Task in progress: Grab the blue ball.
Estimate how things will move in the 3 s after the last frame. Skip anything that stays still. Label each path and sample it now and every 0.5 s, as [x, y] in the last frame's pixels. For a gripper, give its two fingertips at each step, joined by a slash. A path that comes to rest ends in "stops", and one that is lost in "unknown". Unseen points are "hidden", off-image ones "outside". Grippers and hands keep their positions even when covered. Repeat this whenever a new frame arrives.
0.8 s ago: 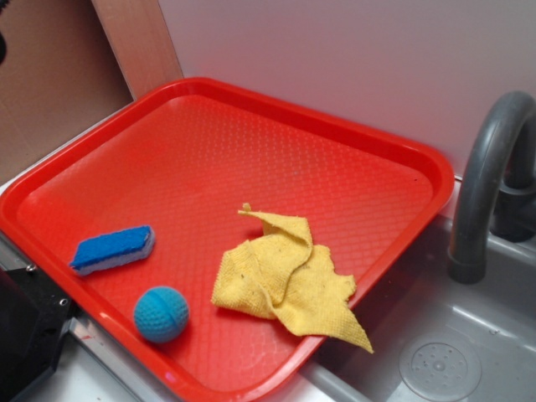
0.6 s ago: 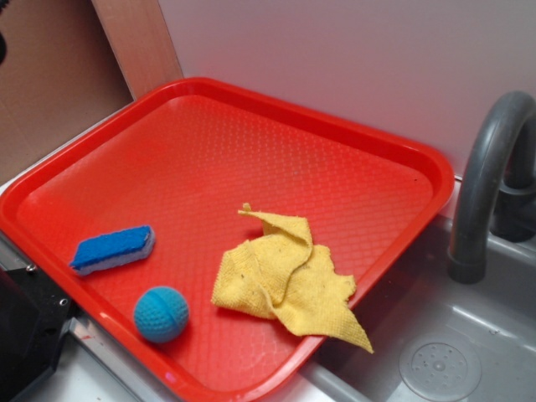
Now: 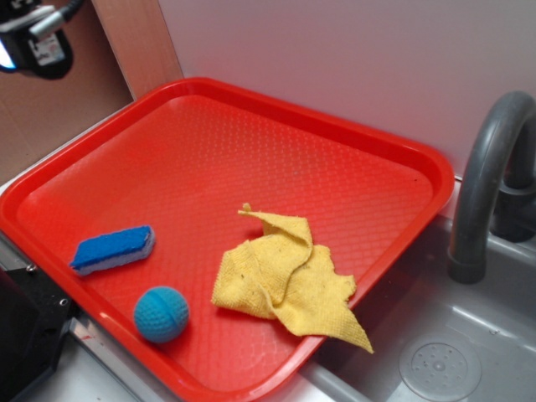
blue ball: [161, 314] [161, 314] [160, 317] [158, 319] [161, 320] [161, 257] [158, 142]
robot's right gripper: [32, 34]/[72, 35] [84, 142]/[130, 162] [158, 236]/[205, 265] [176, 276]/[215, 312] [180, 288]/[213, 324] [179, 276]/[200, 299] [184, 112]/[208, 116]

